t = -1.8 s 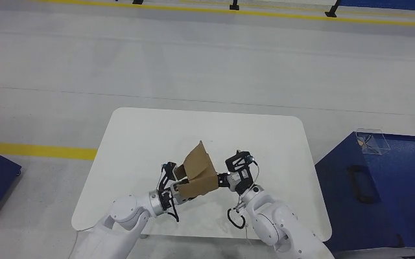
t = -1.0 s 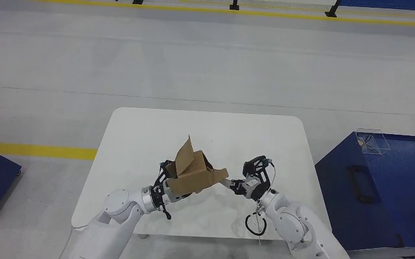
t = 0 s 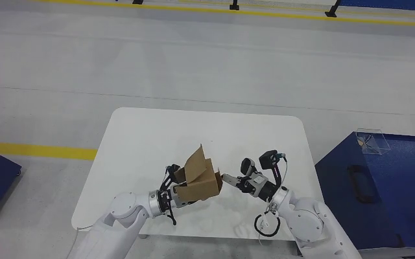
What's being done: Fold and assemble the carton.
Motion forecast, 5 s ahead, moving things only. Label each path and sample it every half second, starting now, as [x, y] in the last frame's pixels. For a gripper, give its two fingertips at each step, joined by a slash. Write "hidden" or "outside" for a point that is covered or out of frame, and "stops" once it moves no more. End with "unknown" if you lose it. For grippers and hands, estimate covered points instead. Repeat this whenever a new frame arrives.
brown cardboard carton: [198, 177] [197, 177] [199, 179] [199, 180] [197, 181] [196, 182] [197, 182] [198, 182] [198, 182] [210, 185] [219, 181]
robot's left gripper: [211, 186]/[211, 185] [211, 185]/[211, 185] [211, 186]/[211, 185] [213, 188]/[213, 188] [212, 189]/[212, 189] [209, 188]/[209, 188] [213, 192]/[213, 192] [213, 191]/[213, 191] [213, 191]/[213, 191] [232, 200]/[232, 200] [228, 190]/[228, 189]
robot's right gripper: [222, 177]/[243, 162] [218, 177]/[240, 162] [217, 175]/[239, 161] [215, 176]/[238, 162] [213, 177]/[237, 163] [220, 176]/[241, 163] [214, 181]/[236, 167] [235, 162]/[260, 155] [271, 149]/[305, 150] stops

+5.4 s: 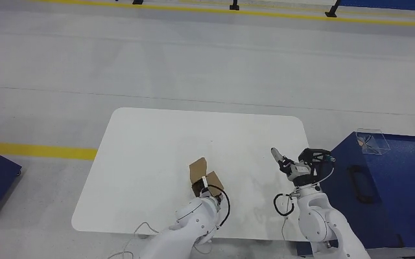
brown cardboard carton: [207, 183] [217, 191] [217, 191] [217, 191] [217, 191] [218, 191] [218, 190] [219, 189] [220, 190] [218, 191] [213, 191]
robot's left gripper: [215, 195]/[215, 194] [241, 216]/[223, 185] [212, 205]/[202, 165] [209, 204]/[205, 168] [188, 198]/[192, 166] [175, 214]/[199, 188] [184, 213]/[209, 190] [190, 212]/[217, 192] [194, 210]/[219, 189] [194, 209]/[211, 184] [192, 211]/[208, 185]
robot's right gripper: [271, 149]/[305, 150] [271, 149]/[305, 150] [271, 149]/[305, 150] [271, 149]/[305, 150] [256, 162]/[291, 157] [229, 184]/[263, 175] [220, 188]/[254, 178] [224, 184]/[258, 176] [237, 181]/[270, 177] [222, 180]/[251, 171] [211, 169]/[240, 158]

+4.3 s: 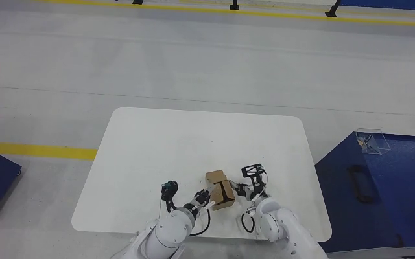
brown cardboard carton: [220, 190] [215, 191] [210, 191] [206, 191] [202, 189] [199, 187] [199, 187] [199, 187] [199, 187] [199, 186] [198, 183]
robot's left gripper: [195, 208]/[214, 183] [192, 211]/[209, 186] [191, 207]/[206, 181] [191, 205]/[204, 179] [191, 205]/[204, 179] [191, 205]/[204, 179] [193, 202]/[195, 182] [185, 201]/[186, 183] [183, 194]/[183, 178] [183, 189]/[181, 177] [180, 181]/[176, 175]
robot's right gripper: [228, 182]/[259, 175] [211, 177]/[239, 165] [226, 169]/[256, 157] [230, 208]/[255, 187] [222, 193]/[250, 177] [220, 181]/[250, 168] [225, 175]/[256, 166] stops

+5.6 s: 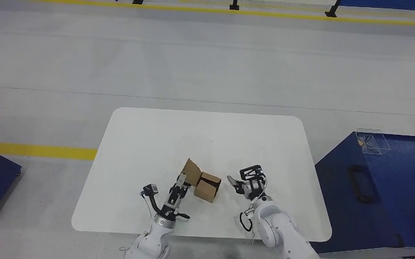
brown cardboard carton: [200, 181] [209, 186] [216, 190] [219, 191] stops
robot's left gripper: [187, 176]/[183, 174] [195, 181]/[194, 181] [203, 184]/[204, 185] [198, 186]/[202, 184] [203, 188]/[203, 184] [212, 189]/[214, 183] [216, 189]/[223, 180] [213, 188]/[220, 180] [193, 194]/[211, 188] [190, 199]/[205, 183] [203, 200]/[217, 186]
robot's right gripper: [227, 177]/[259, 168] [229, 177]/[261, 168] [229, 178]/[260, 168] [231, 177]/[262, 168] [231, 177]/[262, 169] [228, 182]/[259, 172] [229, 181]/[260, 172] [233, 176]/[264, 169] [233, 176]/[264, 169] [236, 173]/[268, 168] [234, 176]/[267, 169]

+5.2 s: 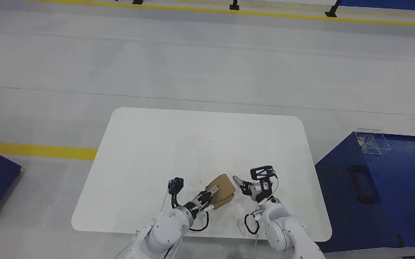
robot's left gripper: [204, 199]/[218, 186] [206, 200]/[219, 188] [209, 199]/[220, 188] [209, 199]/[219, 190] [209, 200]/[220, 190] [208, 201]/[220, 190] [207, 202]/[220, 190] [199, 201]/[215, 185] [197, 200]/[214, 186] [196, 200]/[211, 184] [193, 189]/[213, 182]
robot's right gripper: [232, 177]/[265, 170] [228, 180]/[260, 171] [233, 176]/[265, 169] [231, 179]/[263, 170] [227, 183]/[259, 173] [226, 184]/[257, 174] [226, 181]/[257, 172] [226, 180]/[258, 173] [224, 182]/[255, 174] [219, 187]/[250, 176] [232, 176]/[263, 169]

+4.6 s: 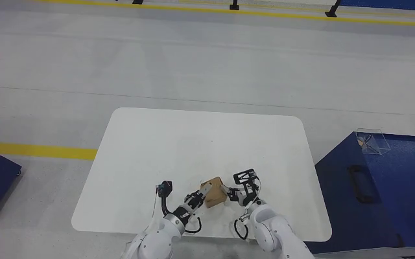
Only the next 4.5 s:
brown cardboard carton: [213, 192] [214, 191] [208, 194] [203, 197] [204, 197] [208, 196] [216, 194] [215, 194] stops
robot's left gripper: [195, 198]/[210, 184] [196, 188]/[221, 196] [197, 190]/[223, 211] [191, 185]/[216, 220] [192, 183]/[211, 209] [199, 185]/[212, 199] [199, 183]/[207, 186] [192, 183]/[208, 184] [211, 185]/[232, 210] [224, 192]/[224, 192]
robot's right gripper: [220, 186]/[251, 176] [231, 177]/[262, 171] [207, 184]/[234, 168] [216, 178]/[244, 167] [221, 176]/[250, 167] [225, 171]/[254, 163] [234, 164]/[263, 160] [234, 164]/[263, 160] [232, 167]/[262, 162] [232, 167]/[262, 162]

